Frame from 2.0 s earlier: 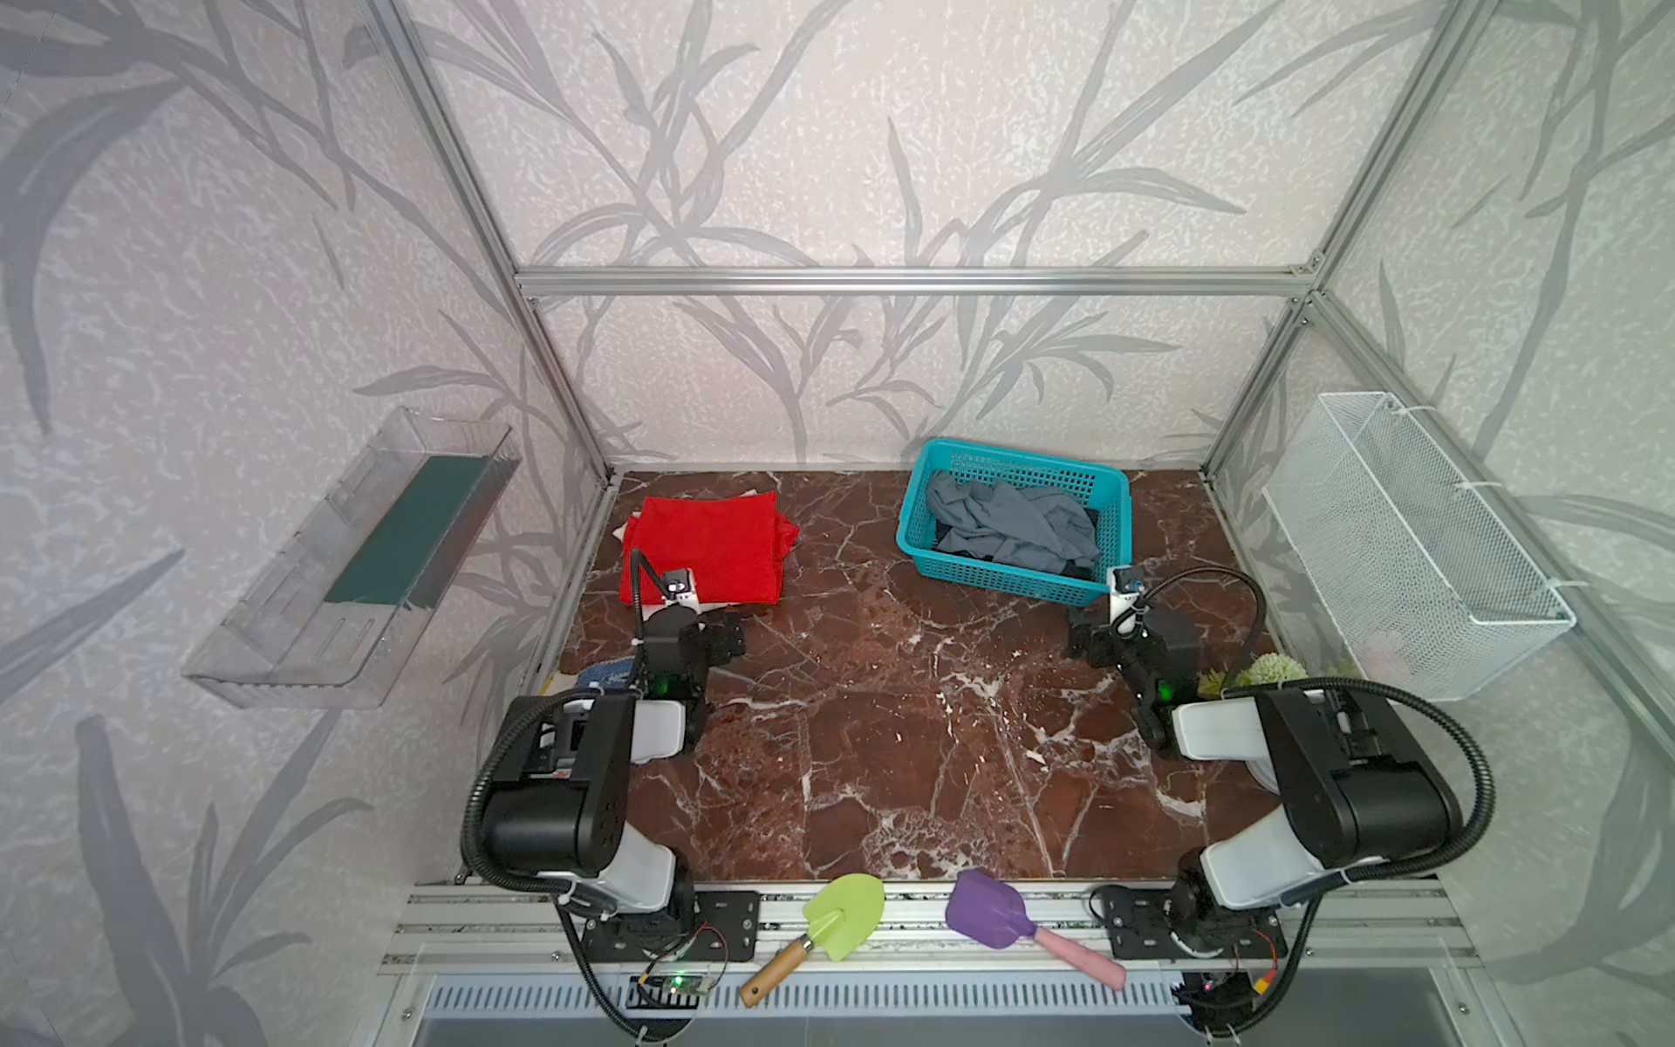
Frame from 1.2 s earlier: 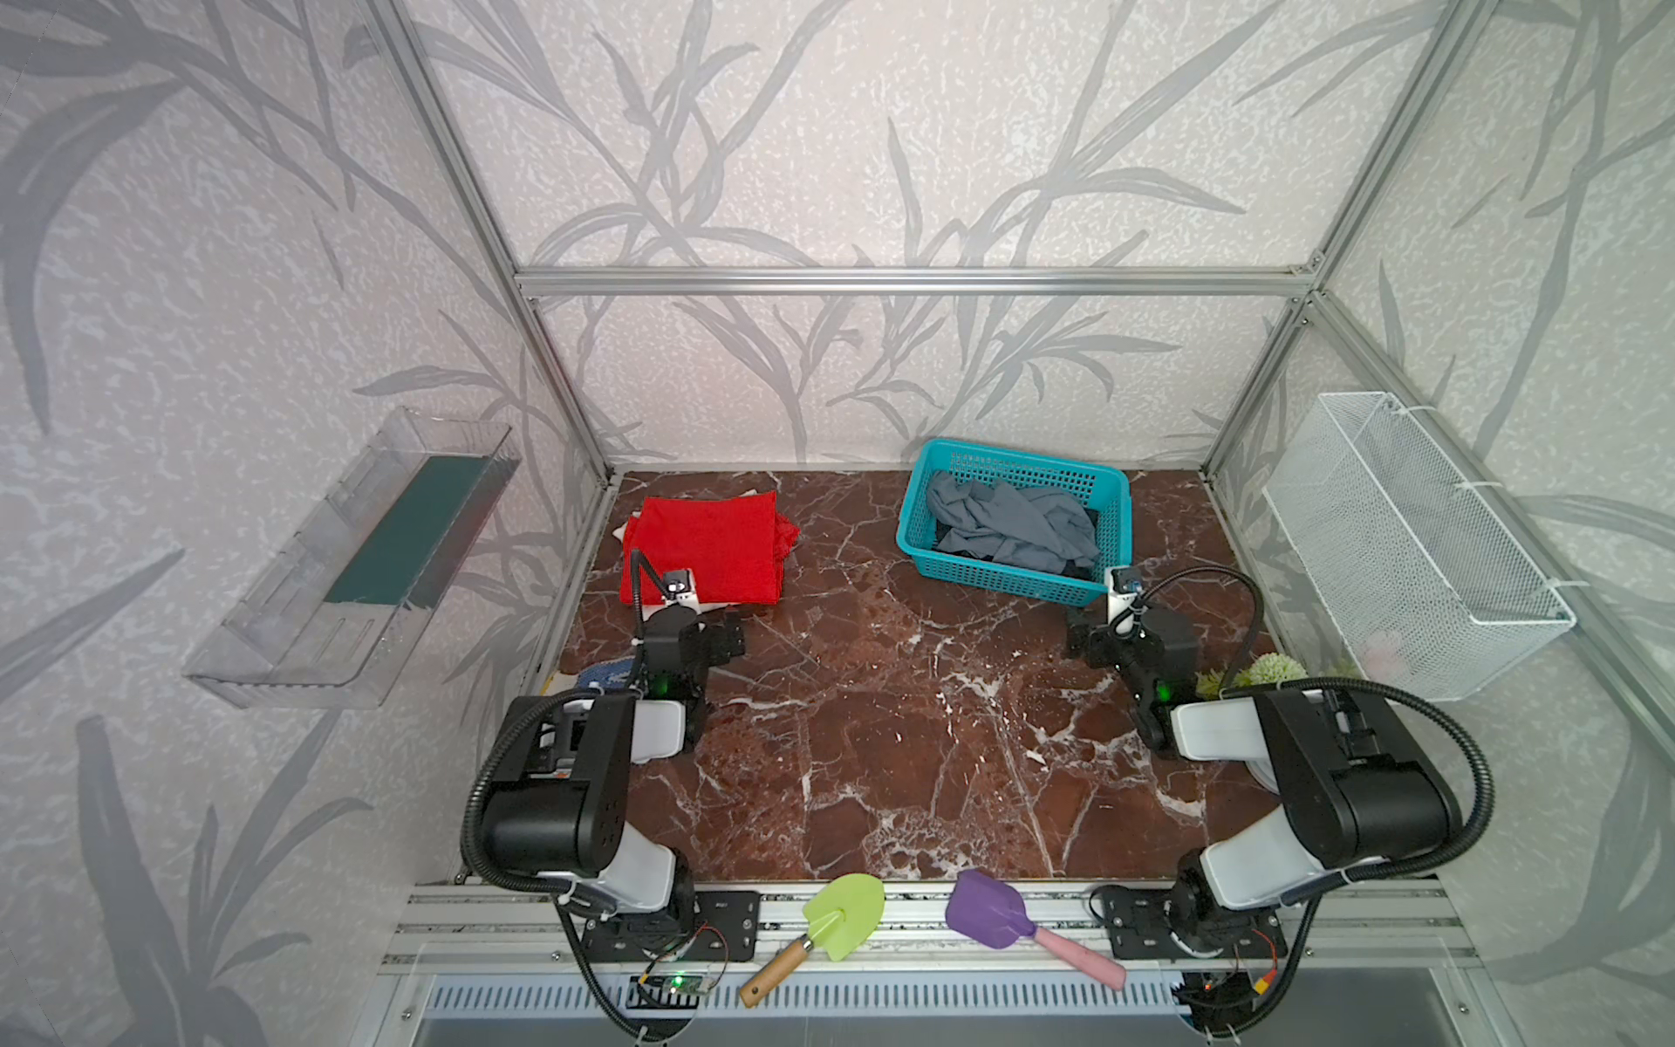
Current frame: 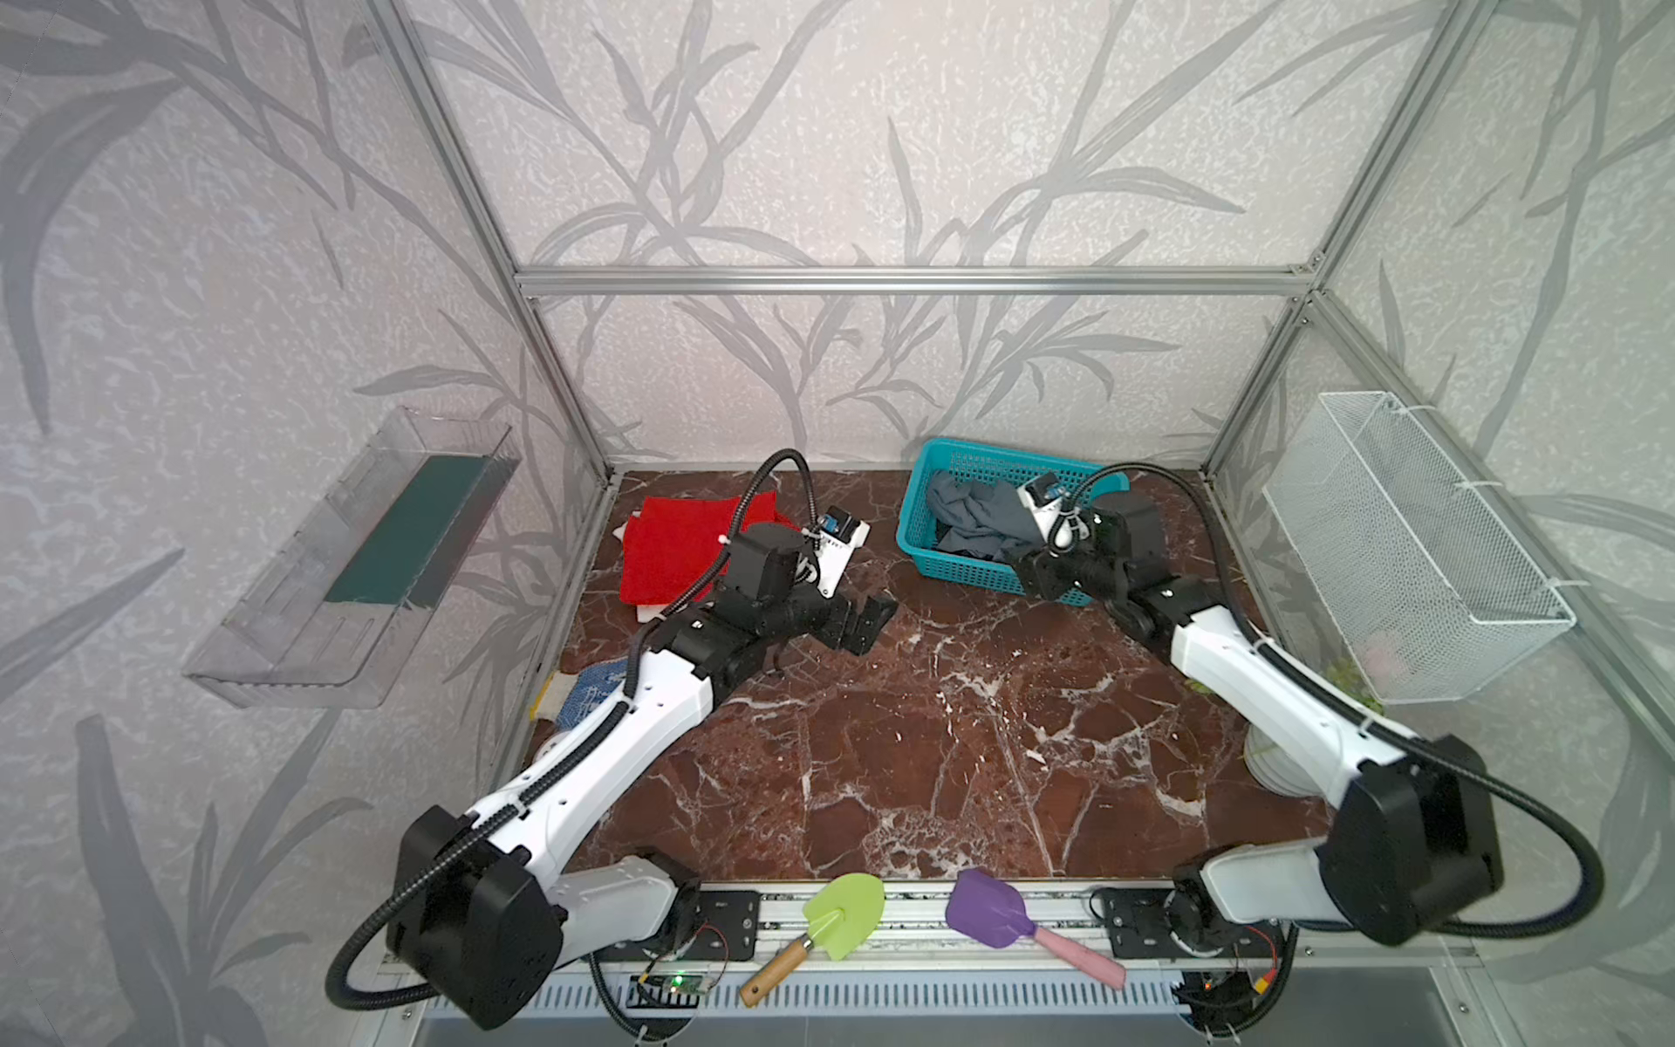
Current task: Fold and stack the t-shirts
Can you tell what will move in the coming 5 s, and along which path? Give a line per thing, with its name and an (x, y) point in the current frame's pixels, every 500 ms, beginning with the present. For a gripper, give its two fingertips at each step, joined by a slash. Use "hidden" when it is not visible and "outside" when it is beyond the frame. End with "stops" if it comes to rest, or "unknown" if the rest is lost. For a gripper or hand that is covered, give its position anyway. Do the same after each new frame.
teal plastic basket: (1015, 521) (1015, 521) (1039, 523) (1089, 529) (1157, 523) (1193, 521) stops
grey t-shirt: (1013, 523) (1013, 523) (1036, 527) (1086, 534) (1151, 528) (1183, 526) (1183, 526) (1183, 526) (1182, 525) (1166, 509) (1052, 509)
black t-shirt: (1015, 539) (1015, 539) (1038, 542) (1086, 547) (1149, 541) (1183, 537) stops
robot's right gripper: (1006, 551)/(1048, 525) (976, 571)/(1000, 540) (985, 573)/(1003, 553) (1021, 549)/(1027, 544) (1080, 521)/(1088, 517) (1105, 513)/(1120, 509) (1120, 495)/(1160, 491) (1168, 525)/(1202, 532) (1178, 542)/(1181, 543) (1191, 474)/(1194, 474) (1070, 412)/(1073, 412)

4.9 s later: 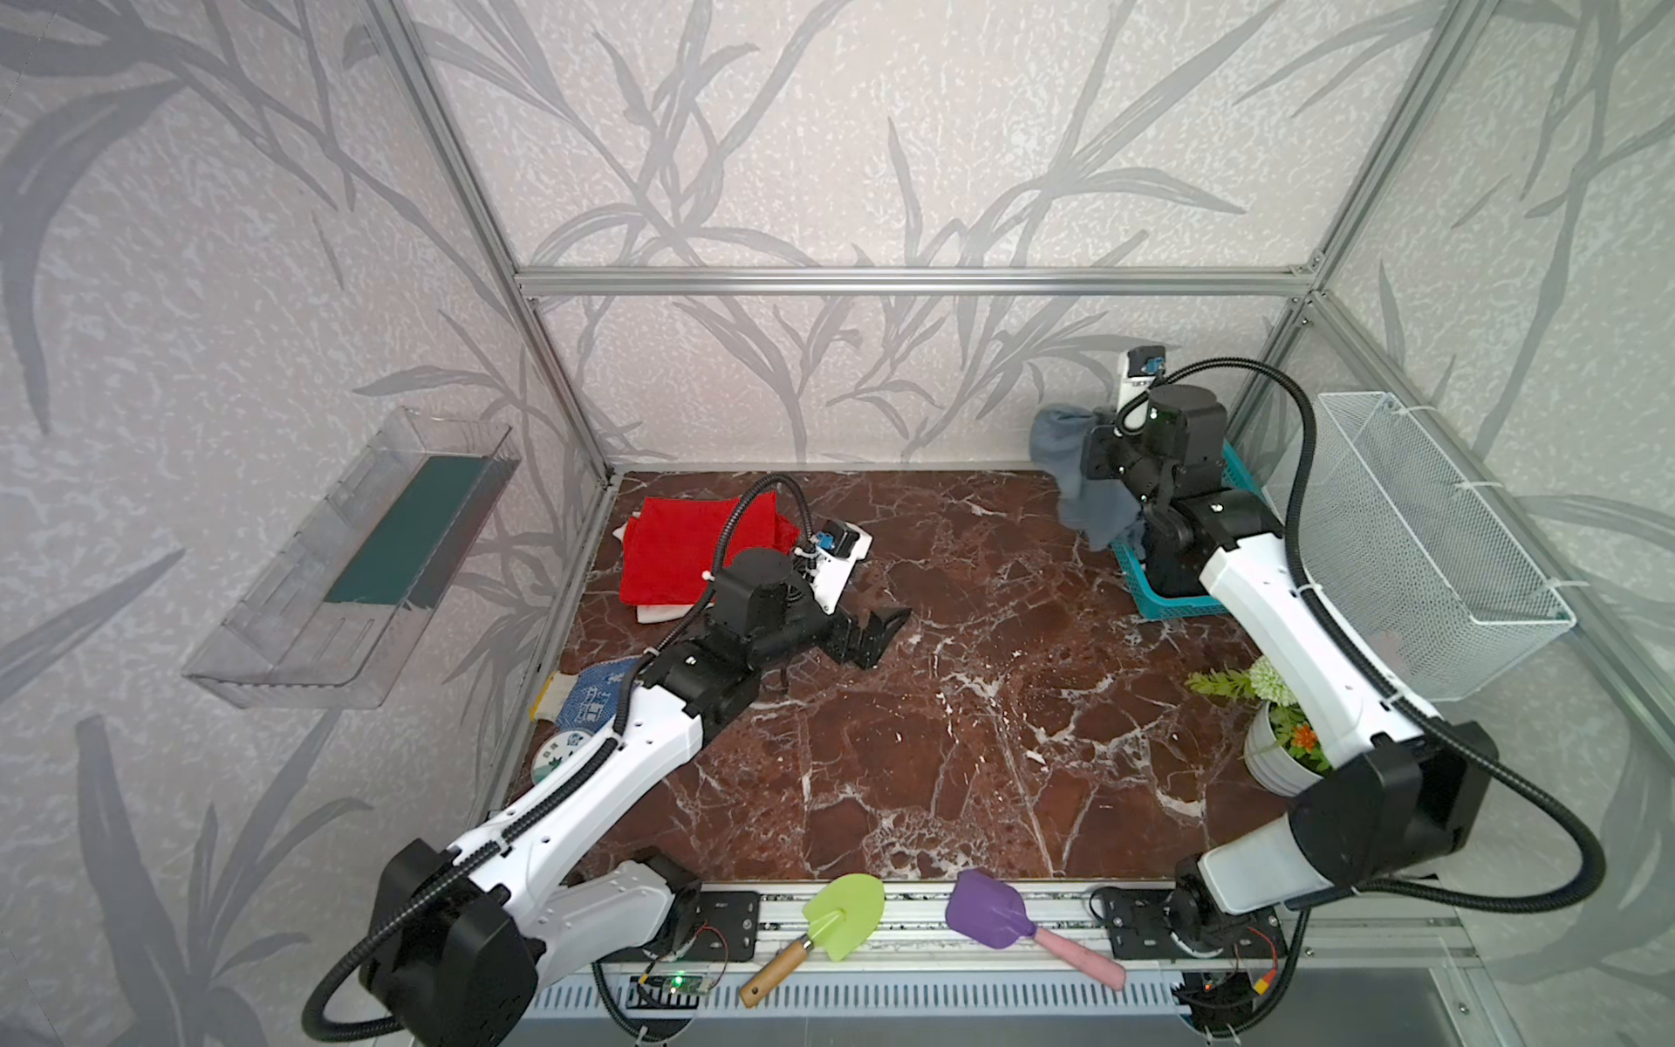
grey t-shirt: (1089, 476) (903, 639) (914, 654) (916, 657) (916, 657) (918, 655) (928, 647) (949, 631) (976, 607) (1000, 599) (1008, 503)
robot's left gripper: (858, 572)/(909, 613) (838, 563)/(894, 605) (844, 616)/(882, 636) (912, 648)/(939, 661) (925, 637)/(944, 645) (933, 643)/(936, 644) (923, 614)/(923, 615) (829, 547)/(830, 547) (731, 549)/(731, 549) (825, 583)/(826, 583) (1054, 676)/(1054, 677)
robot's right gripper: (1101, 417)/(1104, 417) (999, 571)/(1017, 572) (1009, 636)/(1045, 639) (1016, 683)/(1051, 688) (1014, 670)/(1049, 674) (1004, 658)/(1026, 661) (1036, 636)/(1039, 636) (1086, 571)/(1090, 571) (1155, 474)/(1159, 473) (1139, 429)/(1143, 429) (994, 290)/(997, 290)

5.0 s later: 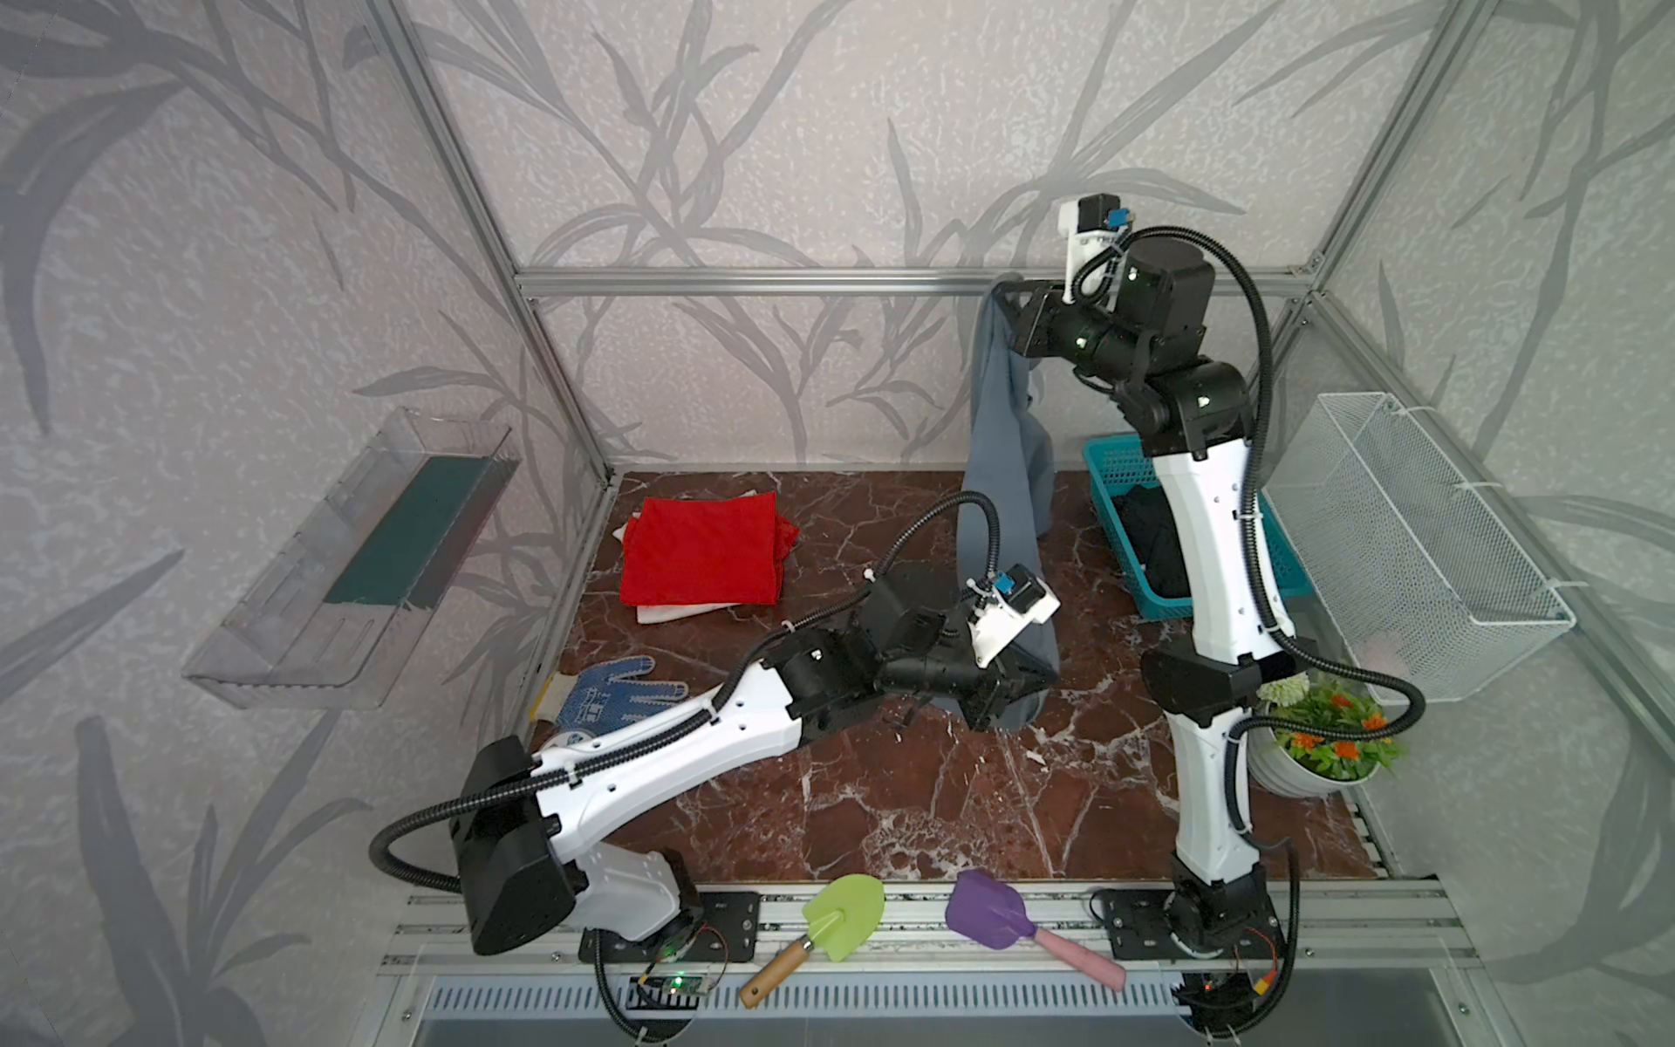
grey t-shirt: (1008, 503) (929, 610) (903, 612) (903, 612) (903, 612) (903, 612) (903, 612) (903, 612) (900, 609) (912, 588) (927, 540)
robot's left gripper: (1054, 676)/(1054, 677) (876, 695)/(909, 721) (762, 671)/(800, 673) (779, 627)/(804, 625) (799, 629)/(821, 629) (805, 622)/(820, 623) (807, 623)/(807, 623) (789, 601)/(789, 601) (744, 580)/(744, 580) (694, 526)/(694, 525) (552, 326)/(554, 326)
robot's right gripper: (994, 290)/(998, 290) (792, 479)/(801, 477) (877, 576)/(916, 570) (949, 710)/(983, 702) (927, 736)/(960, 726) (921, 746)/(953, 734) (922, 769)/(948, 755) (912, 786)/(934, 771) (944, 761)/(946, 760) (1082, 570)/(1084, 569) (1201, 412)/(1205, 412)

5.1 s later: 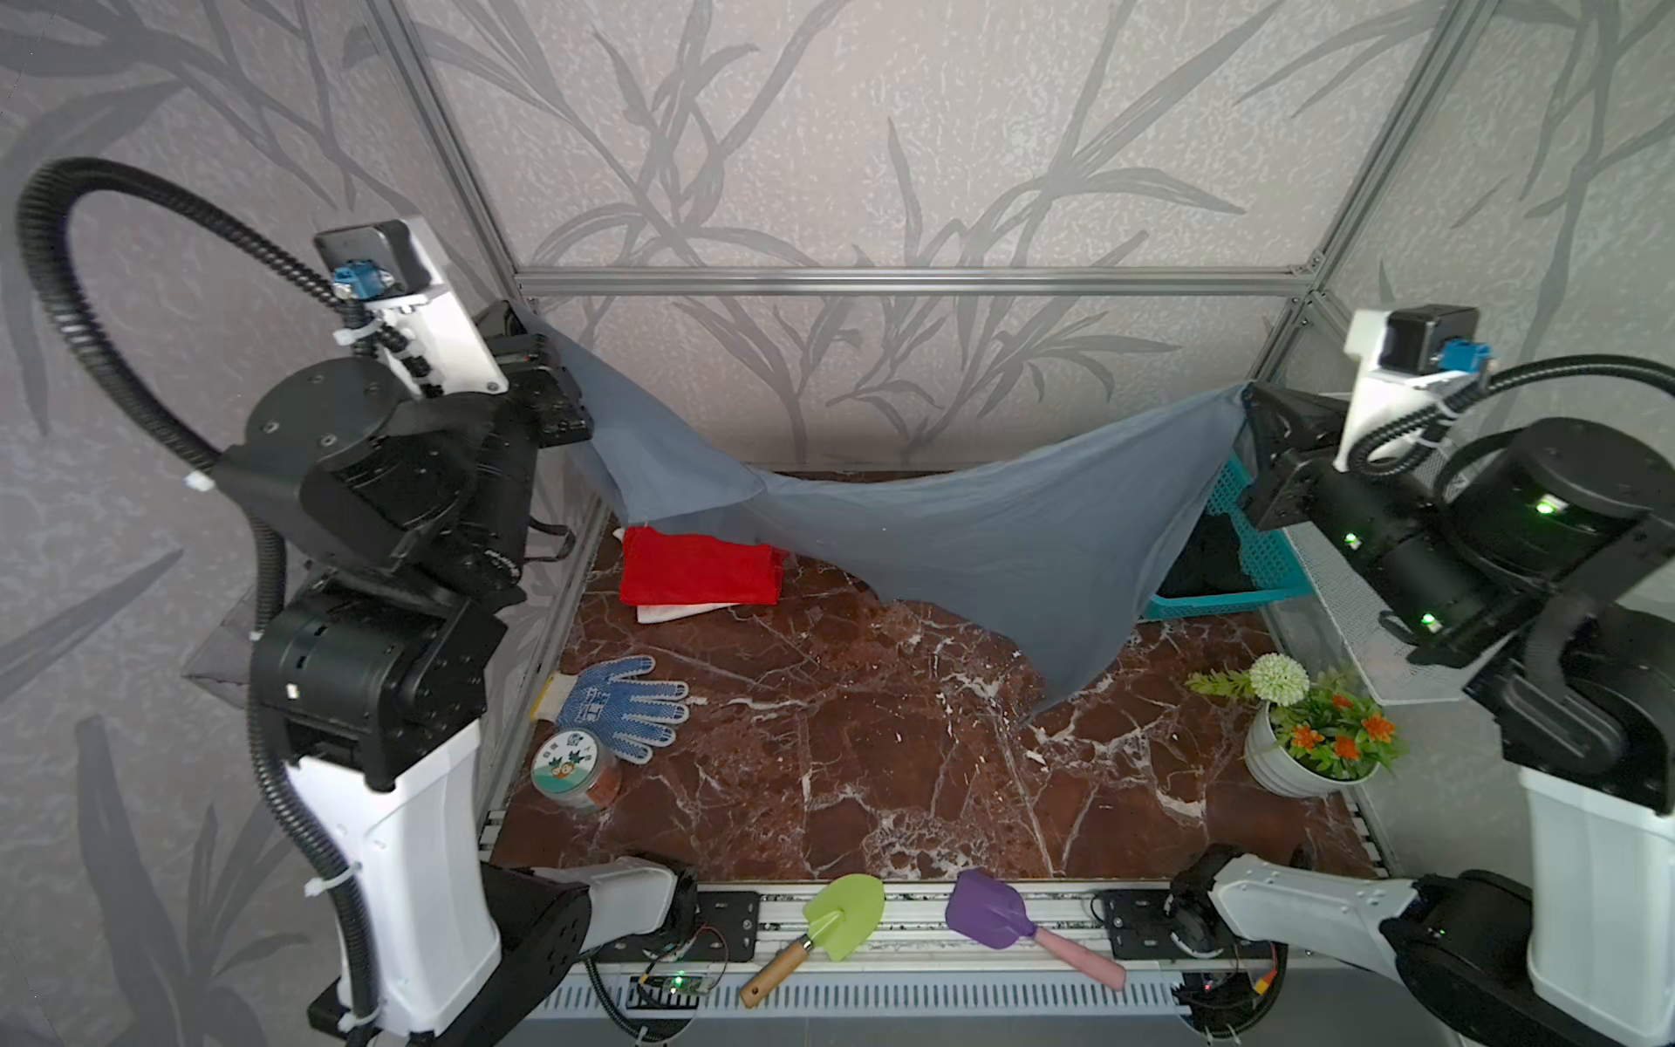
grey t-shirt: (929, 529) (843, 577) (826, 682) (877, 731) (893, 715) (902, 652) stops
robot's left gripper: (512, 305)/(513, 305) (261, 318)/(263, 317) (217, 297)/(219, 297) (656, 487)/(657, 487) (687, 501)/(688, 501) (721, 391)/(740, 387) (729, 481)/(783, 476) (764, 723)/(802, 720) (742, 819)/(780, 810) (781, 751)/(822, 745) (773, 720)/(815, 713)
robot's right gripper: (1246, 388)/(1250, 387) (1448, 373)/(1452, 372) (1411, 361)/(1415, 360) (1150, 521)/(1153, 521) (1087, 533)/(1089, 533) (1054, 456)/(1074, 455) (1014, 478)/(1080, 470) (959, 669)/(1012, 648) (900, 790)/(937, 759) (915, 739)/(959, 719) (926, 775)/(969, 751)

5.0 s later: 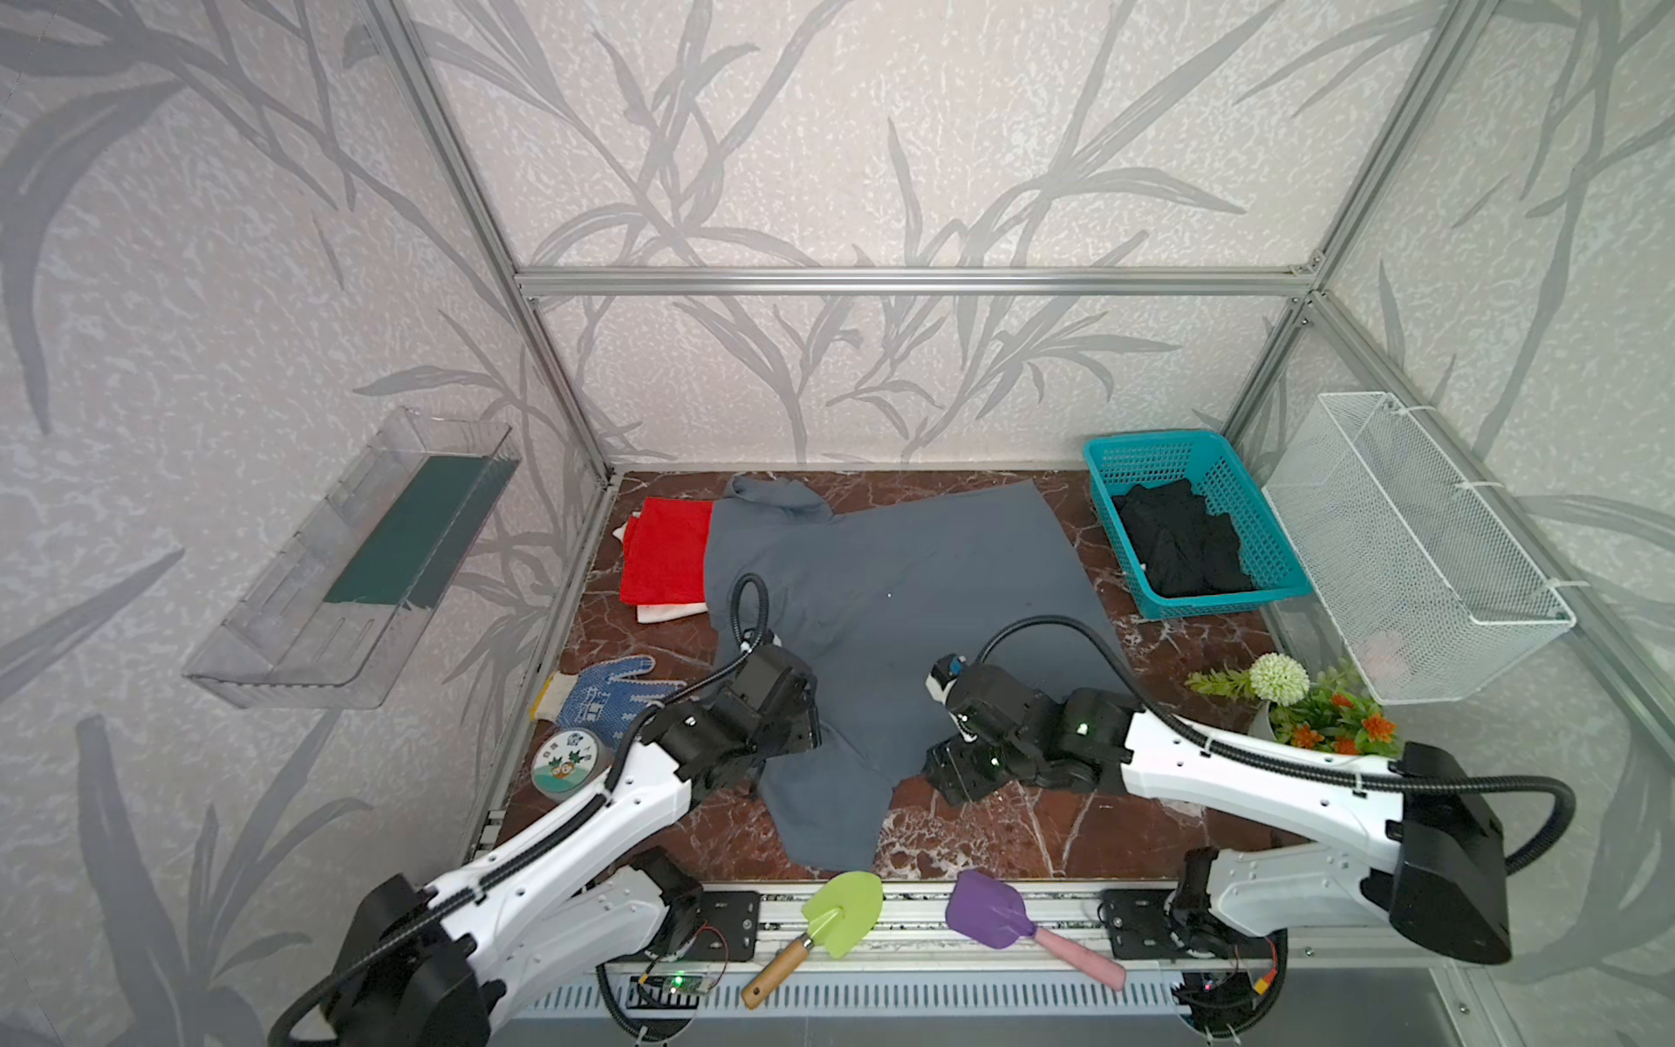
robot's left gripper: (773, 720)/(815, 713) (779, 779)/(817, 774) (827, 769)/(865, 775) (802, 813)/(842, 823) (747, 687)/(791, 682) (749, 509)/(776, 500) (732, 479)/(755, 470) (723, 482)/(741, 473) (732, 490)/(745, 483) (738, 483)/(738, 483) (729, 482)/(730, 482)
robot's right gripper: (926, 775)/(969, 751) (911, 739)/(958, 723) (950, 701)/(1002, 697) (947, 685)/(998, 682) (959, 667)/(1010, 660) (962, 581)/(1010, 569) (945, 569)/(986, 556) (955, 561)/(996, 551) (961, 561)/(1002, 551) (963, 563)/(1003, 554) (980, 569)/(1021, 564)

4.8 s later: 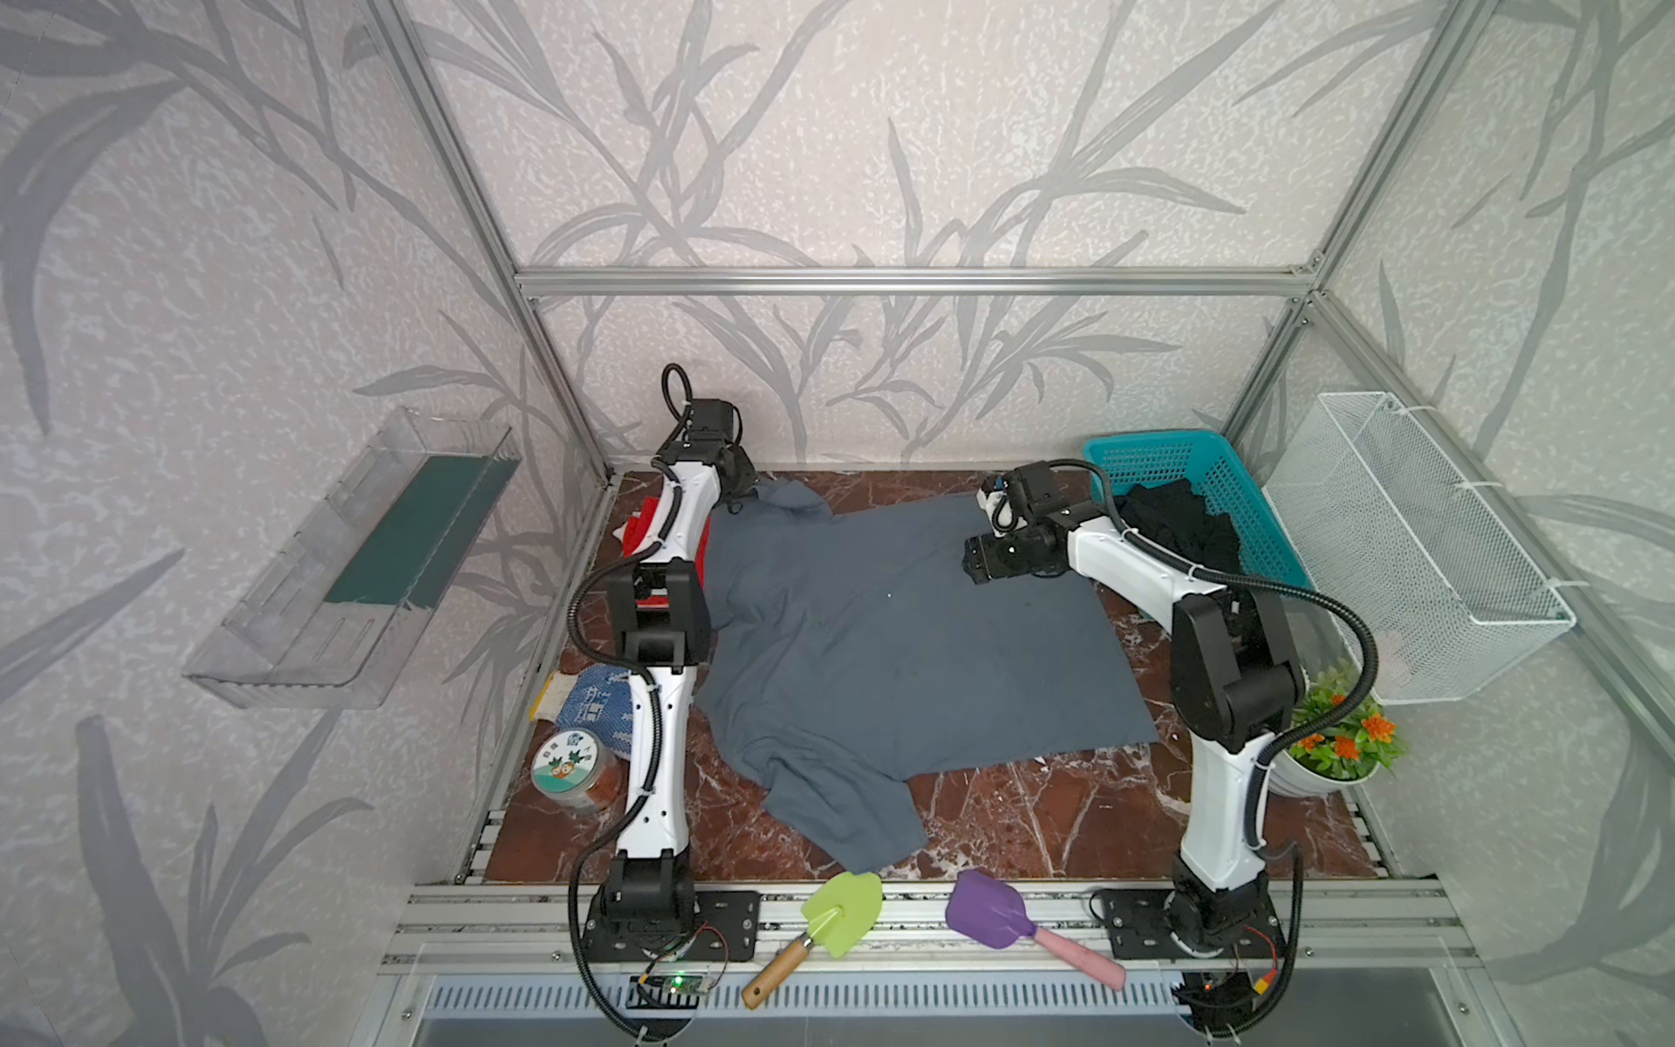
robot's left gripper: (735, 482)/(735, 481) (742, 562)/(745, 561) (736, 649)/(762, 639) (774, 617)/(795, 614) (764, 630)/(785, 630) (773, 622)/(773, 622) (726, 643)/(726, 642) (711, 678)/(711, 678) stops
robot's right gripper: (965, 565)/(1005, 557) (997, 589)/(1040, 588) (996, 582)/(1038, 581) (1000, 592)/(1042, 591) (1000, 592)/(1042, 591) (1000, 592)/(1042, 591) (1008, 566)/(1052, 566) (1002, 511)/(1039, 514) (1002, 500)/(1034, 506) stops

